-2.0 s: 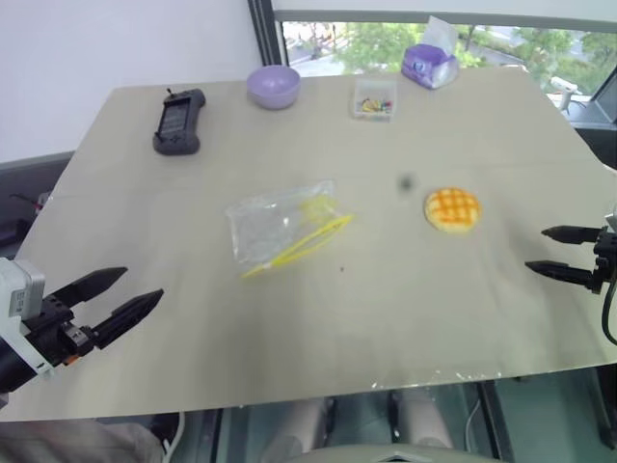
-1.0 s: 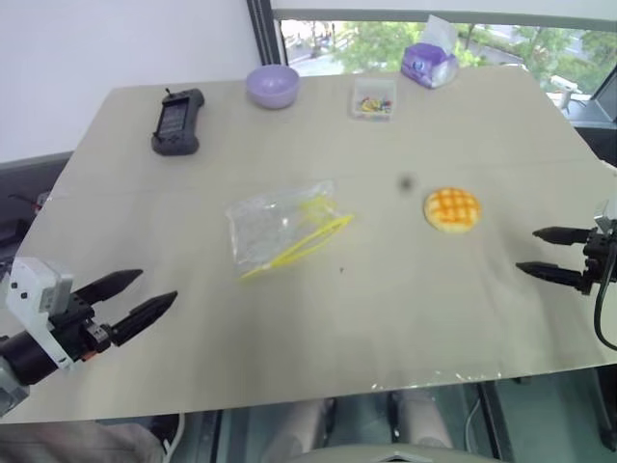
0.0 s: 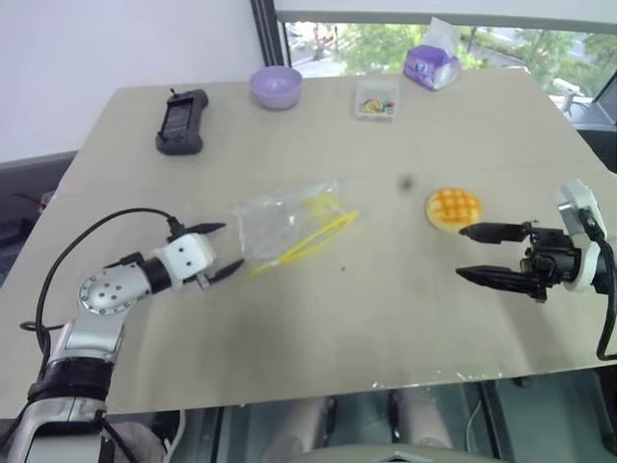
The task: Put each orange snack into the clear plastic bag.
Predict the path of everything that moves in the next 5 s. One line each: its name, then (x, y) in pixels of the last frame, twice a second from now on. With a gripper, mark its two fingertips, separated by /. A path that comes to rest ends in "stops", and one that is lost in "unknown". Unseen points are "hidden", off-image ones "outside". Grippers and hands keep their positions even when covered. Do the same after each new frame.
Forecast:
clear plastic bag with yellow zip: (291, 225) (299, 224) (302, 224) (308, 224) (321, 225) (328, 226) (336, 219) (339, 209) (338, 205) stops
left gripper: (227, 225)/(245, 259) (246, 221)/(254, 259) (257, 243)/(259, 254) (269, 252)/(269, 255) (286, 255)/(290, 265) (281, 234)/(298, 275) (305, 230)/(314, 265) (318, 240)/(320, 252) (306, 239)/(308, 243) (295, 242)/(297, 245) (309, 241)/(311, 245)
right gripper: (459, 231)/(456, 270) (452, 211)/(450, 256) (451, 208)/(448, 254) (450, 209)/(445, 254) (445, 209)/(440, 254) (439, 207)/(435, 252) (438, 204)/(433, 248) (440, 204)/(432, 247) (426, 203)/(416, 247) (396, 198)/(381, 242) (395, 188)/(376, 229)

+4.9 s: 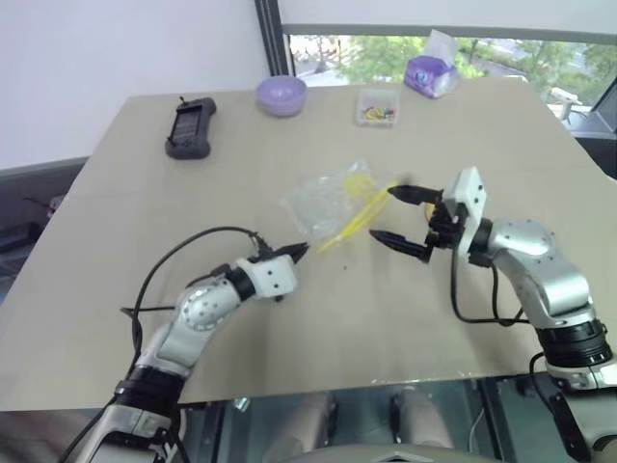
clear plastic bag with yellow zip: (337, 204) (337, 204) (337, 204) (337, 204) (333, 204) (329, 211) (347, 228) stops
left gripper: (308, 243)/(309, 247) (315, 232)/(316, 235) (315, 225)/(329, 239) (321, 223)/(340, 245) (329, 232)/(339, 245) (320, 243)/(323, 248) (318, 244)/(320, 250) (320, 239)/(325, 253) (317, 227)/(331, 259) (304, 237)/(317, 267) (309, 236)/(323, 267)
right gripper: (388, 190)/(369, 231) (424, 181)/(405, 217) (428, 181)/(408, 217) (430, 179)/(410, 215) (432, 176)/(411, 212) (424, 179)/(403, 218) (382, 196)/(369, 242) (368, 214)/(365, 240) (359, 228)/(362, 236) stops

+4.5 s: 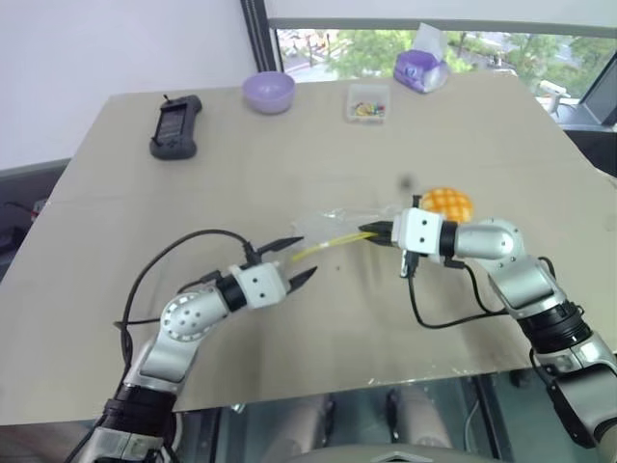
left gripper: (304, 237)/(317, 267) (309, 236)/(323, 267) (314, 236)/(328, 266) (317, 240)/(331, 271) (319, 245)/(333, 275) (322, 245)/(331, 266) (325, 253)/(327, 257) (323, 252)/(325, 256) (321, 247)/(322, 251) stops
right gripper: (359, 228)/(362, 236) (358, 228)/(362, 237) (358, 229)/(362, 238) (357, 228)/(361, 237) (357, 229)/(361, 238) (358, 230)/(362, 239) (359, 227)/(361, 242) (365, 207)/(361, 256) (384, 198)/(373, 248) (375, 226)/(372, 240) (370, 226)/(369, 231)

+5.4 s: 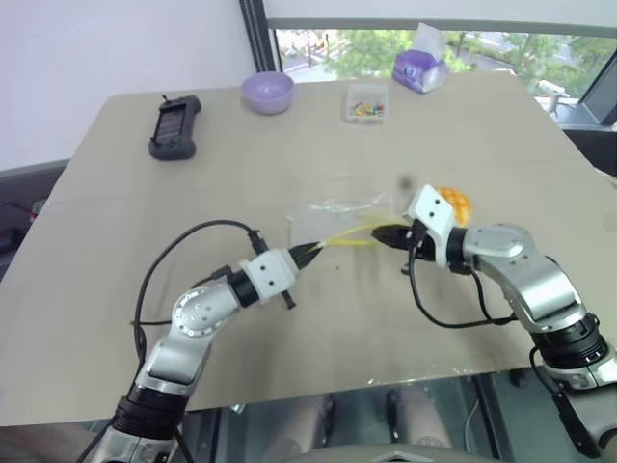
clear plastic bag with yellow zip: (345, 223) (341, 225) (342, 217) (342, 210) (341, 204) (339, 202) (340, 203) (343, 204) (337, 202) (322, 194) (313, 190)
round orange bun: (444, 207) (446, 207) (445, 207) (444, 207) (445, 207) (443, 203) (418, 203) (381, 207) (374, 215) (367, 211) (363, 201)
left gripper: (321, 242)/(323, 247) (325, 241)/(327, 246) (321, 234)/(323, 238) (317, 227)/(319, 231) (313, 219)/(315, 223) (311, 218)/(313, 222) (313, 219)/(315, 223) (317, 221)/(319, 224) (320, 221)/(322, 226) (323, 223)/(325, 228) (325, 224)/(326, 229)
right gripper: (372, 231)/(371, 234) (353, 216)/(347, 237) (394, 193)/(375, 221) (434, 173)/(404, 206) (450, 194)/(423, 213) (455, 198)/(434, 212) (433, 199)/(423, 213) (392, 200)/(395, 220) (386, 206)/(386, 225) (381, 203)/(376, 220) (377, 193)/(371, 209)

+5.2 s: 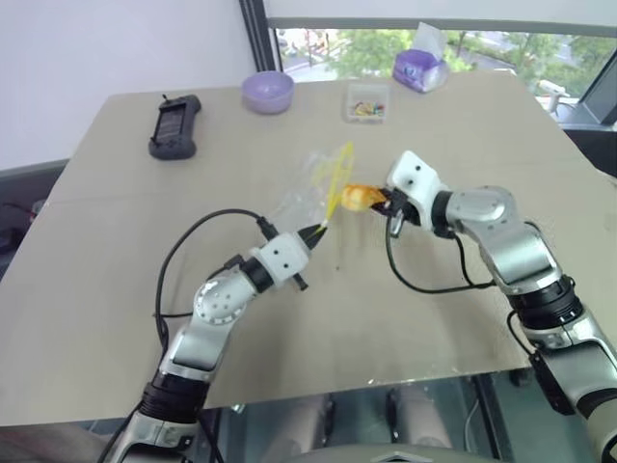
clear plastic bag with yellow zip: (311, 189) (336, 192) (345, 200) (349, 201) (331, 199) (306, 197) (311, 195) (314, 193) (323, 203) stops
round orange bun: (363, 198) (400, 186) (412, 194) (391, 203) (375, 207) (353, 205) (346, 197) (336, 187) (339, 201) (340, 208) (347, 205)
left gripper: (325, 224)/(327, 229) (324, 223)/(326, 227) (324, 222)/(326, 227) (328, 220)/(330, 224) (329, 220)/(331, 225) (329, 220)/(331, 224) (331, 220)/(334, 225) (335, 221)/(337, 226) (336, 222)/(339, 227) (338, 220)/(341, 224) (341, 219)/(344, 223)
right gripper: (377, 190)/(370, 205) (414, 180)/(409, 195) (428, 183)/(422, 203) (407, 193)/(401, 213) (391, 200)/(385, 216) (369, 201)/(362, 216) (359, 193)/(357, 209) (344, 183)/(347, 201) (341, 201)/(348, 216) (341, 180)/(347, 228) (363, 181)/(360, 225)

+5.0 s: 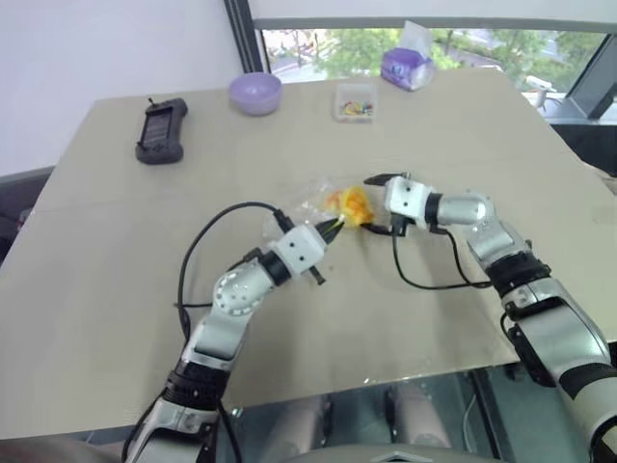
clear plastic bag with yellow zip: (323, 205) (327, 207) (332, 209) (333, 205) (336, 201) (338, 200) (340, 200) (359, 182) (371, 180) (373, 201) (359, 222)
round orange bun: (347, 205) (344, 207) (341, 210) (344, 207) (346, 202) (348, 202) (349, 202) (368, 179) (382, 176) (380, 205) (359, 227)
left gripper: (341, 219)/(344, 223) (345, 220)/(348, 224) (349, 222)/(352, 226) (350, 221)/(352, 225) (350, 221)/(353, 225) (350, 222)/(352, 226) (349, 223)/(352, 226) (344, 193)/(348, 197) (341, 195)/(344, 200) (335, 192)/(338, 197) (335, 193)/(337, 197)
right gripper: (363, 181)/(360, 225) (359, 179)/(359, 225) (354, 177)/(358, 226) (358, 177)/(355, 221) (364, 168)/(361, 212) (366, 175)/(365, 203) (368, 182)/(368, 195) (392, 164)/(394, 171) (413, 156)/(415, 162) (443, 172)/(444, 186) (440, 189)/(439, 224)

